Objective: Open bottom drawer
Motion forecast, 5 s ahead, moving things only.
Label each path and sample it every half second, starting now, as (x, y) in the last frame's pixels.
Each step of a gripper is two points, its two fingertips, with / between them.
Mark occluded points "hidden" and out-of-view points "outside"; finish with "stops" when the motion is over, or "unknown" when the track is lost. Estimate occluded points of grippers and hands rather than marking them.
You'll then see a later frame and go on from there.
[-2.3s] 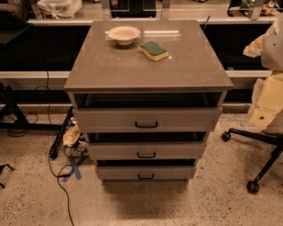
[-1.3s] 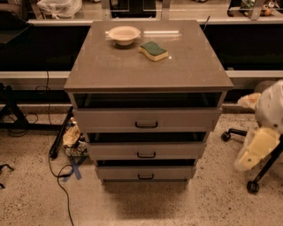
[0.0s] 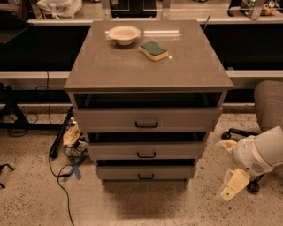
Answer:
robot gripper: (218, 143)/(221, 199) (209, 157)/(214, 208) (200, 170)/(207, 218) (188, 174)/(198, 219) (177, 178)/(189, 221) (169, 181)/(182, 222) (169, 179)/(181, 220) (170, 175)/(180, 214) (170, 170)/(180, 207) (168, 165)/(174, 201) (166, 162)/(170, 196)

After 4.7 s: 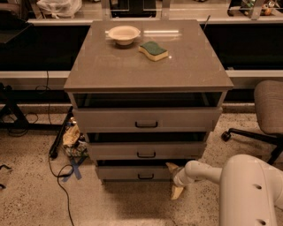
grey drawer with black handle: (145, 171) (145, 171) (145, 171) (145, 171) (145, 174) (145, 177) (145, 178) (145, 178) (145, 180) (145, 182) (145, 182)
robot gripper: (167, 163)/(172, 199) (166, 161)/(169, 195) (166, 161)/(166, 192) (166, 163)/(164, 188) (165, 169)/(164, 185) (165, 175)/(165, 187) (165, 177)/(165, 189) (165, 177)/(166, 190) (166, 180)/(166, 194) (167, 183)/(166, 197) (167, 184)/(166, 198)

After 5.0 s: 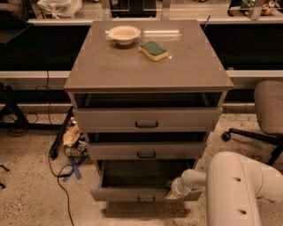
grey drawer with black handle: (145, 182) (145, 182) (145, 182) (145, 182) (145, 182) (146, 185) (146, 188) (146, 190) (146, 193) stops
robot gripper: (167, 184)/(166, 198) (168, 183)/(167, 201) (168, 177)/(169, 211) (167, 176)/(169, 213) (167, 181)/(168, 214) (168, 189)/(168, 212) (168, 197)/(168, 210) (168, 200)/(169, 214) (170, 205)/(170, 218) stops

